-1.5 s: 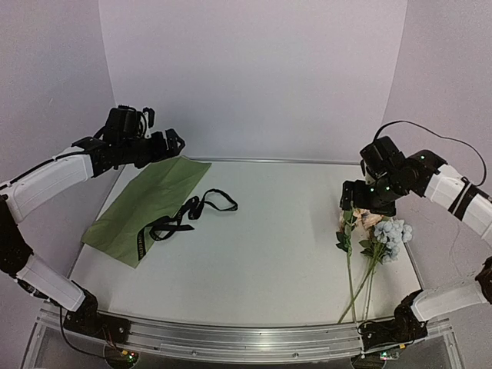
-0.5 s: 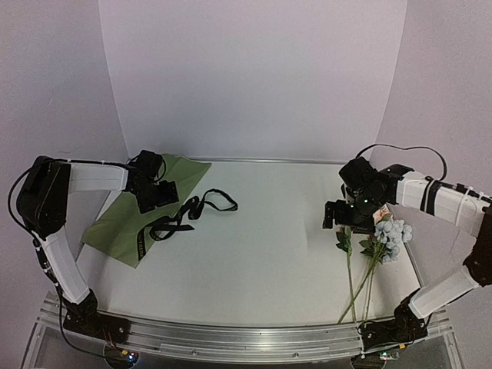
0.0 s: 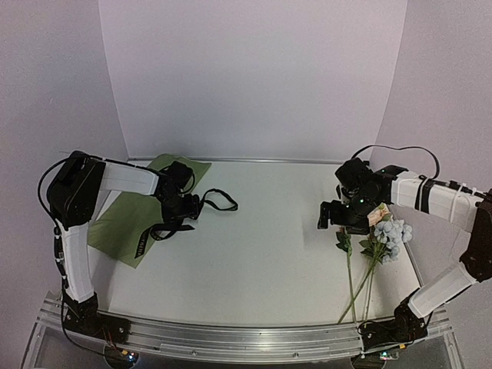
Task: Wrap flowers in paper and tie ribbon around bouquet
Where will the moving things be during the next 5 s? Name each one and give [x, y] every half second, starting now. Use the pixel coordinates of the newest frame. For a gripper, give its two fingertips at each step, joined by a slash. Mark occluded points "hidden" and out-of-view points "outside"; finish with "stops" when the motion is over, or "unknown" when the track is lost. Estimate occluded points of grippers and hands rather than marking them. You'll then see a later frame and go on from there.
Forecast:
black printed ribbon: [182, 217] [206, 205] [230, 194] [240, 195] [251, 197] [265, 197] [298, 190] [317, 187] [325, 193] [311, 212] [300, 225]
green and tan wrapping paper: [145, 209] [145, 209] [145, 209] [145, 209] [145, 209] [145, 209] [146, 209] [149, 210] [155, 212] [165, 221] [172, 228]
left gripper: [198, 214]/[187, 218] [215, 193]/[208, 198] [233, 172]/[229, 178] [240, 167]/[235, 175] [248, 161]/[242, 171] [245, 155]/[236, 168] [198, 165]/[176, 181] [175, 194]/[149, 212] [164, 216]/[137, 236] [166, 231]/[139, 251] [165, 243]/[140, 263]
right gripper: [318, 228]/[344, 232] [311, 219]/[337, 226] [304, 211]/[331, 219] [290, 201]/[309, 208] [275, 189]/[285, 197] [271, 176]/[275, 182] [312, 159]/[318, 161] [324, 164]/[332, 167] [322, 177]/[337, 182] [289, 209]/[300, 212] [273, 229]/[284, 233]

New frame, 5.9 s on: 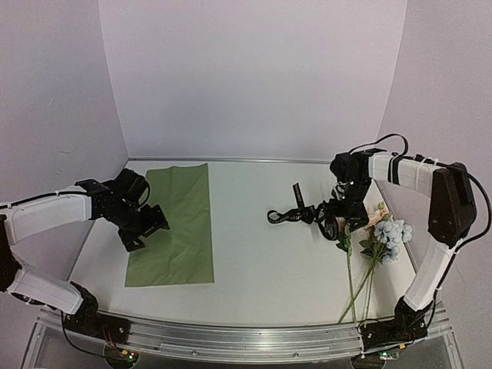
green and tan wrapping paper: [172, 228] [172, 228] [172, 228] [172, 228] [173, 228] [175, 227] [179, 226] [181, 226] [182, 226] [180, 223] [166, 215]
left gripper: [169, 228]/[145, 246] [194, 213]/[174, 228] [174, 224]/[151, 242] [143, 224]/[121, 244] [147, 213]/[136, 223] [148, 209]/[145, 213] [150, 205]/[146, 209] [150, 199]/[138, 209] [158, 199]/[149, 206] [157, 197]/[153, 200] [161, 176]/[157, 179]
right gripper: [318, 218]/[346, 229] [323, 225]/[345, 235] [287, 242]/[308, 244] [231, 264]/[254, 257] [220, 256]/[242, 252] [213, 252]/[233, 250] [208, 249]/[228, 249] [204, 247]/[226, 248] [203, 244]/[223, 246] [200, 241]/[219, 245] [204, 234]/[224, 240]

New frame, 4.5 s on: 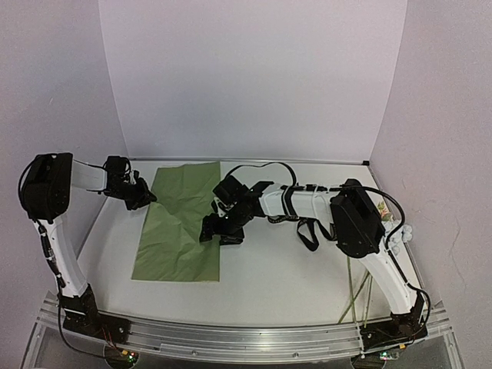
black printed ribbon: [306, 220] [306, 220] [306, 220] [306, 220] [306, 220] [314, 211] [328, 201] [342, 193] [347, 190] stops
green and tan wrapping paper: [181, 224] [166, 215] [169, 210] [187, 209] [196, 207] [204, 211] [212, 220] [219, 229] [220, 235] [217, 239] [215, 240]
left gripper: [157, 198]/[153, 201] [158, 176]/[155, 179] [193, 174]/[189, 178] [235, 187]/[230, 191] [249, 191]/[244, 197] [261, 197]/[257, 202] [259, 199]/[248, 209] [251, 201]/[232, 216] [244, 215]/[221, 231] [239, 229]/[216, 243] [238, 232]/[214, 245]
right gripper: [201, 241]/[220, 244] [201, 236]/[221, 241] [247, 212]/[269, 213] [279, 215]/[301, 218] [295, 218]/[309, 220] [316, 202]/[324, 203] [333, 189]/[344, 193] [348, 179]/[364, 187] [352, 182]/[376, 194] [353, 229]/[383, 240] [353, 260]/[379, 269]

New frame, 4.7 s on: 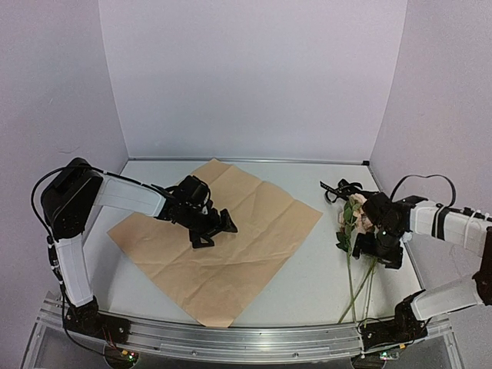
black printed ribbon: [346, 191] [346, 190] [345, 189] [346, 189] [345, 184] [329, 166] [303, 155] [281, 146] [276, 143] [277, 144] [229, 117]
cream rose with leafy stem: [351, 242] [351, 242] [351, 242] [359, 237] [368, 223] [339, 199] [322, 176] [314, 151] [315, 145] [321, 150] [268, 164]
peach flower with stem: [372, 247] [367, 246] [361, 245] [362, 241] [365, 230] [335, 207] [316, 182] [307, 155] [308, 149] [312, 152] [324, 170]
blue flowers with stem: [382, 254] [374, 252] [366, 251] [368, 244] [373, 226] [344, 202] [322, 177] [314, 150] [315, 143] [319, 147] [331, 164]
left gripper: [238, 231]/[214, 245] [238, 232]/[214, 246] [238, 233]/[214, 246] [238, 233]/[214, 247] [239, 233]/[216, 247] [245, 228]/[222, 243] [254, 194]/[234, 207] [269, 165]/[257, 176] [276, 147]/[268, 157] [279, 134]/[273, 142] [219, 83]/[218, 90]
right gripper: [354, 257]/[386, 267] [352, 263]/[374, 270] [350, 269]/[363, 274] [355, 265]/[363, 270] [364, 248]/[370, 254] [336, 226]/[342, 231] [321, 206]/[327, 210] [317, 182]/[322, 186] [321, 176]/[325, 181] [327, 181]/[331, 186] [339, 201]/[343, 205]

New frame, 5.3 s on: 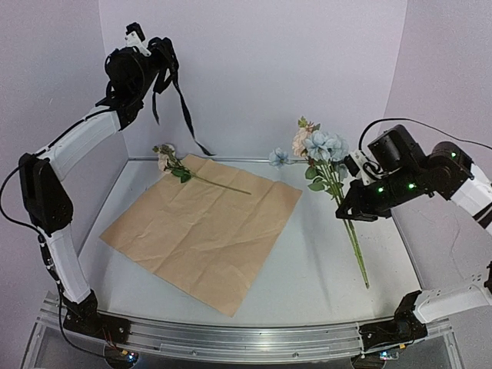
black printed ribbon: [172, 83] [151, 108] [137, 100] [220, 121] [311, 146] [321, 215] [306, 227] [331, 258] [328, 259] [327, 258] [324, 268]
peach flower with stem: [325, 180] [269, 171] [293, 153] [357, 124] [400, 116] [389, 126] [364, 139] [394, 128] [362, 170] [371, 174] [354, 186]
blue flowers with stem: [327, 176] [269, 168] [294, 149] [360, 122] [407, 111] [395, 121] [367, 136] [400, 125] [361, 164] [373, 169] [356, 180]
left gripper: [167, 42]/[168, 50] [141, 57]/[145, 65] [153, 38]/[155, 46] [251, 66]/[249, 74] [325, 87]/[322, 96] [315, 176]/[311, 186] [275, 158]/[273, 171] [334, 251]/[324, 261] [321, 259]/[314, 266] [321, 253]/[316, 260] [301, 273]/[293, 279]
right gripper: [336, 213]/[341, 218] [278, 201]/[284, 204] [299, 182]/[306, 186] [359, 164]/[365, 170] [402, 167]/[408, 174] [393, 175]/[400, 181] [370, 182]/[377, 186] [394, 174]/[401, 178] [364, 200]/[371, 204] [372, 207]/[378, 212] [356, 217]/[363, 221]

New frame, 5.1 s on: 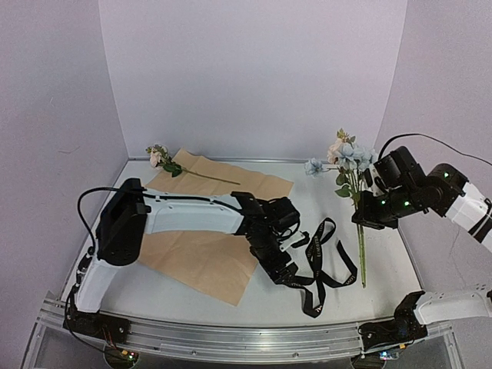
black printed ribbon: [323, 271] [319, 275] [319, 275] [319, 275] [319, 275] [319, 275] [319, 275] [319, 275] [323, 278] [325, 280] [326, 281]
green and tan wrapping paper: [200, 224] [200, 224] [202, 231] [189, 253] [190, 253] [191, 253] [198, 254] [202, 254] [217, 258] [229, 260] [231, 259]
cream rose with leafy stem: [181, 167] [181, 167] [180, 168] [175, 171] [175, 171] [178, 175] [181, 175] [186, 171] [209, 192] [223, 206] [215, 200]
peach flower with stem: [349, 189] [311, 166] [314, 166] [281, 181] [264, 196] [266, 196] [281, 194] [284, 196] [301, 203] [315, 207] [319, 206]
blue flowers with stem: [351, 183] [312, 161] [313, 161] [281, 178] [261, 193] [264, 194] [279, 192] [283, 194] [299, 200] [312, 204] [315, 202]
left gripper: [296, 278]/[287, 284] [266, 215]/[255, 223] [265, 222]/[258, 229] [248, 253]/[239, 257] [204, 155]/[186, 162] [185, 171]/[172, 179] [187, 172]/[178, 178] [192, 167]/[185, 171] [208, 190]/[203, 195] [219, 204]/[215, 209] [218, 195]/[211, 201]
right gripper: [352, 219]/[359, 223] [315, 194]/[321, 198] [316, 192]/[323, 196] [284, 205]/[291, 208] [259, 216]/[266, 219] [262, 219]/[269, 222] [276, 217]/[282, 221] [280, 218]/[286, 221] [293, 223]/[300, 227] [305, 226]/[313, 229] [311, 222]/[318, 225]

